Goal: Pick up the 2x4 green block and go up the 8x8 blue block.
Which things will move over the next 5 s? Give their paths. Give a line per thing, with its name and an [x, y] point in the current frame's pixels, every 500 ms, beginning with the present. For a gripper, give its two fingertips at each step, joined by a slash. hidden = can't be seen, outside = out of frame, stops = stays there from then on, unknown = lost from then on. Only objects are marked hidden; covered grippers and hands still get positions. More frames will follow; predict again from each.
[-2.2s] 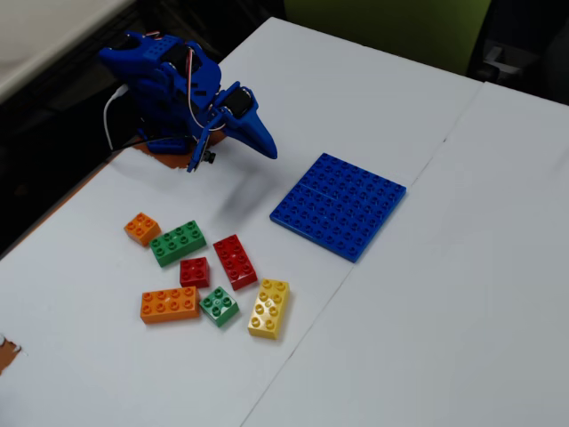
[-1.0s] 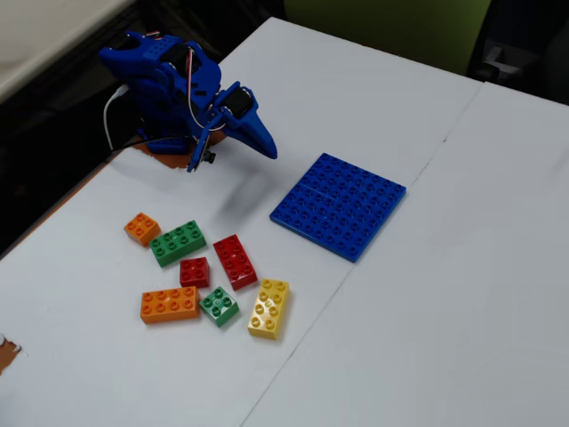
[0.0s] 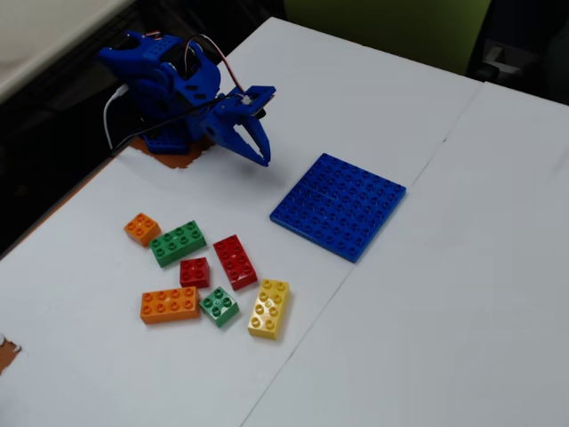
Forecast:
green 2x4 block: [178, 243] [178, 243] [178, 243] [178, 243] [178, 243] [178, 243] [177, 242] [186, 222] [223, 172] [269, 138] [309, 139]
blue gripper: [266, 166]/[269, 162] [233, 176]/[235, 172] [195, 194]/[196, 181] [177, 227]/[179, 202] [176, 239]/[179, 213] [175, 251]/[179, 224] [176, 256]/[178, 230] [187, 235]/[191, 212] [222, 186]/[232, 164] [264, 153]/[282, 132] [303, 155]/[323, 133]

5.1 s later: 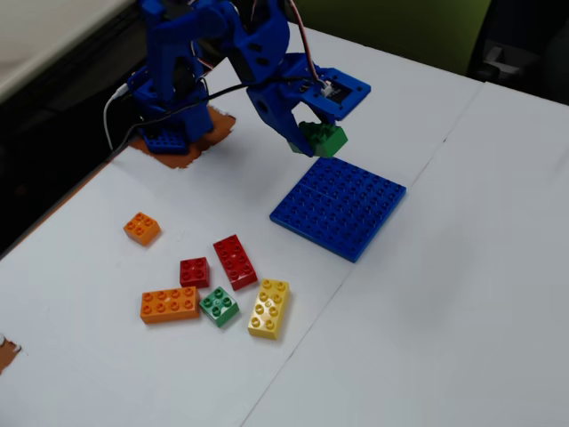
green 2x4 block: [317, 140] [326, 166] [335, 163] [338, 155] [339, 152] [340, 156] stops
blue gripper: [311, 156]/[332, 133] [317, 175]/[340, 157] [329, 176]/[347, 154] [333, 170]/[350, 147] [335, 167]/[351, 144] [336, 171]/[352, 148] stops

